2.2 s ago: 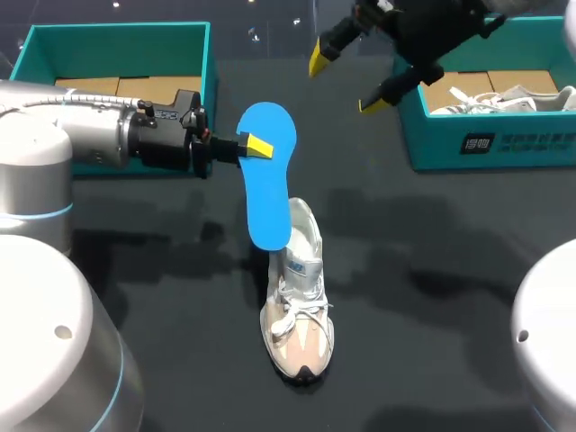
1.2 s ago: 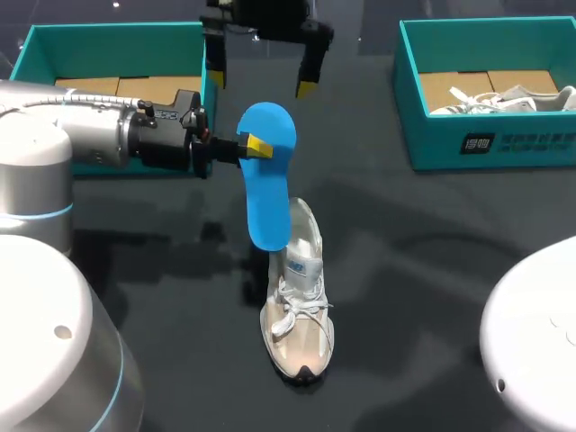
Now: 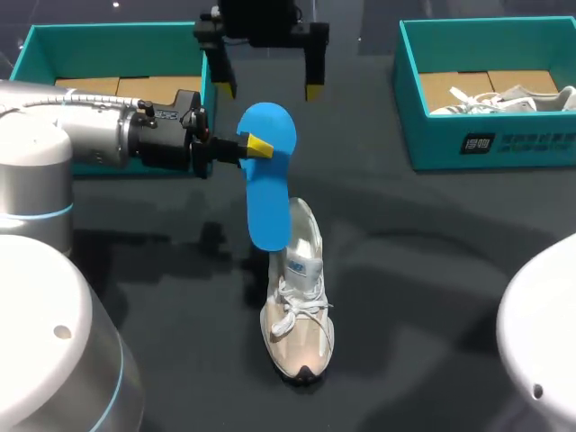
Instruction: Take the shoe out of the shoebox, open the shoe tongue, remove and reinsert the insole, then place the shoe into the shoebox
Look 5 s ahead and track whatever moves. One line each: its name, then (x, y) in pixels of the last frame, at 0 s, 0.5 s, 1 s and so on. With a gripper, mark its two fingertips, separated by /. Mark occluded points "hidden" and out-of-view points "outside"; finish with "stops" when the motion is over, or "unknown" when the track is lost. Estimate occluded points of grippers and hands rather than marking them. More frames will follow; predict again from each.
blue and black insole: (267, 174) (267, 174) (267, 174) (267, 174) (267, 174) (265, 170) (258, 148) (251, 108) (252, 82) (246, 75) (239, 91)
robot's left gripper: (272, 155)/(272, 153) (272, 155)/(272, 153) (272, 155)/(272, 153) (272, 155)/(272, 153) (272, 155)/(272, 153) (272, 155)/(272, 153) (260, 137)/(260, 136) (255, 104)/(255, 103) (259, 87)/(260, 88) (256, 92)/(256, 95) (246, 101)/(246, 105)
robot's right gripper: (234, 96)/(301, 97) (264, 93)/(330, 102) (289, 104)/(351, 122) (302, 120)/(356, 148) (304, 123)/(345, 159) (306, 128)/(335, 168) (309, 130)/(327, 170) (315, 131)/(325, 172) (320, 136)/(327, 176) stops

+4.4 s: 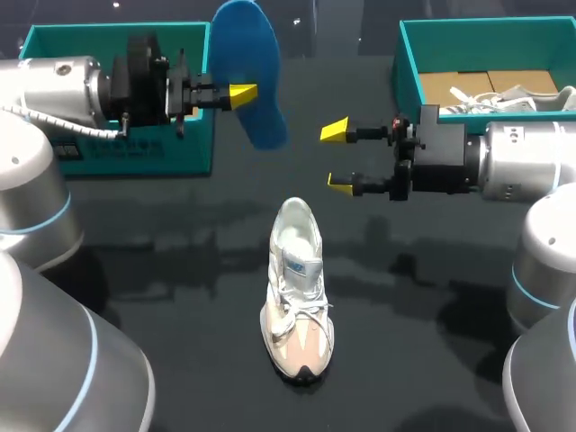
blue and black insole: (248, 71) (239, 89) (239, 100) (240, 114) (249, 124) (263, 129) (267, 132) (267, 132) (270, 134) (275, 136) (284, 131)
robot's left gripper: (257, 87)/(257, 89) (248, 102)/(248, 105) (246, 105)/(246, 109) (246, 113)/(246, 116) (254, 124)/(254, 127) (269, 129)/(269, 131) (273, 132)/(273, 134) (272, 132)/(272, 134) (271, 134)/(271, 136) (252, 125)/(252, 147) (227, 118)/(221, 160)
robot's right gripper: (320, 136)/(327, 176) (320, 135)/(327, 175) (321, 136)/(328, 176) (320, 135)/(327, 175) (312, 135)/(323, 173) (278, 139)/(295, 173) (263, 147)/(273, 170) (254, 148)/(261, 165) (255, 153)/(256, 156) (261, 153)/(261, 155) (275, 155)/(276, 157)

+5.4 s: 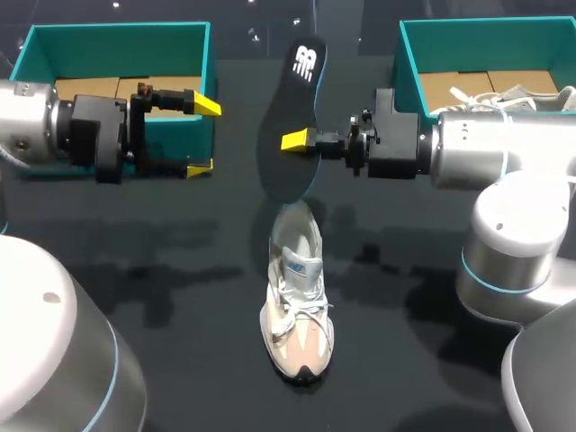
blue and black insole: (292, 125) (300, 121) (306, 127) (313, 133) (316, 137) (310, 135) (307, 137) (304, 141) (302, 146) (301, 152) (302, 153)
robot's left gripper: (219, 115)/(213, 163) (198, 121)/(182, 178) (203, 127)/(180, 183) (214, 175)/(193, 228) (231, 191)/(217, 241) (241, 193)/(230, 240) (252, 200)/(247, 246) (260, 211)/(255, 255) (260, 212)/(255, 256) (264, 214)/(259, 257) (266, 216)/(259, 259)
robot's right gripper: (281, 144)/(282, 145) (289, 146)/(290, 147) (290, 145)/(291, 146) (301, 164)/(301, 164) (306, 168)/(306, 168) (302, 165)/(302, 165) (292, 163)/(292, 163) (292, 170)/(292, 170) (289, 174)/(289, 173) (288, 180)/(288, 179) (290, 181)/(290, 180)

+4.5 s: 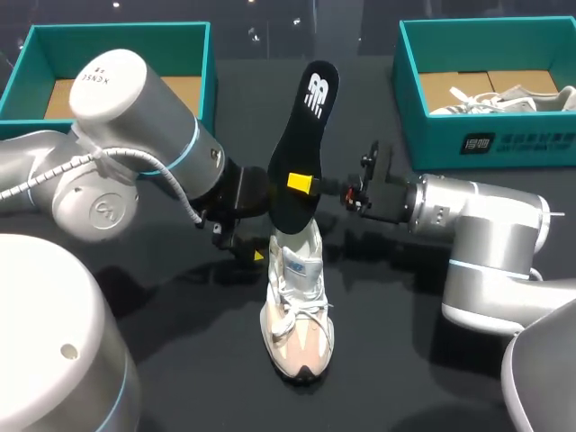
blue and black insole: (301, 152) (302, 153) (301, 156) (300, 158) (298, 158) (296, 163) (295, 171) (294, 178) (296, 183) (294, 189) (294, 193)
robot's right gripper: (288, 180)/(288, 179) (290, 181)/(290, 180) (291, 183)/(291, 183) (290, 187)/(290, 186) (285, 187)/(285, 186) (288, 192)/(288, 191) (288, 198)/(288, 197) (286, 207)/(286, 206) (287, 211)/(288, 211) (286, 217)/(286, 216) (286, 221)/(286, 220)

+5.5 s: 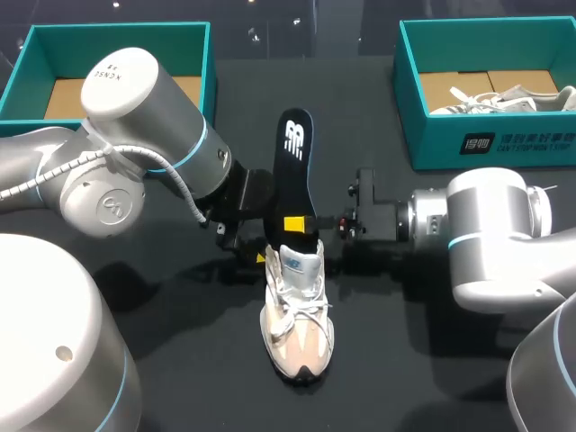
blue and black insole: (292, 196) (293, 204) (292, 212) (289, 207) (288, 204) (291, 207) (294, 210) (295, 210) (295, 209) (296, 209) (295, 216)
robot's right gripper: (284, 225)/(284, 224) (284, 232)/(285, 232) (284, 239)/(285, 239) (281, 235)/(282, 235) (279, 230)/(280, 230) (283, 239)/(284, 239) (281, 239)/(282, 238) (278, 234)/(281, 232) (279, 223)/(281, 221) (284, 208)/(286, 207) (286, 213)/(286, 213)

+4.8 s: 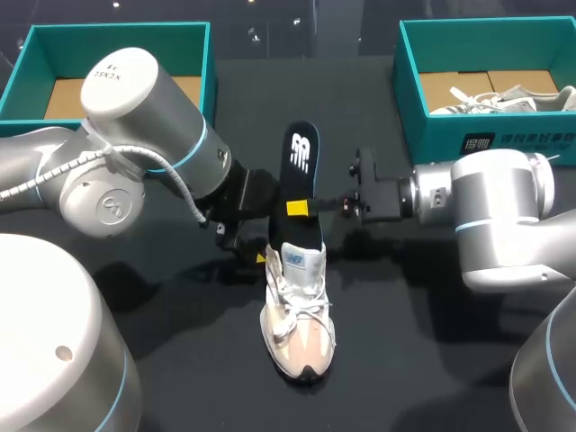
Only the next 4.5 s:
blue and black insole: (296, 210) (294, 224) (295, 233) (297, 238) (299, 244) (298, 253) (297, 262) (297, 267) stops
robot's right gripper: (286, 209)/(287, 209) (284, 224)/(284, 224) (280, 244)/(281, 244) (281, 244)/(283, 243) (280, 226)/(284, 224) (291, 217)/(293, 217) (287, 235)/(288, 235) (283, 251)/(284, 251) (282, 235)/(287, 233) (287, 218)/(288, 217)

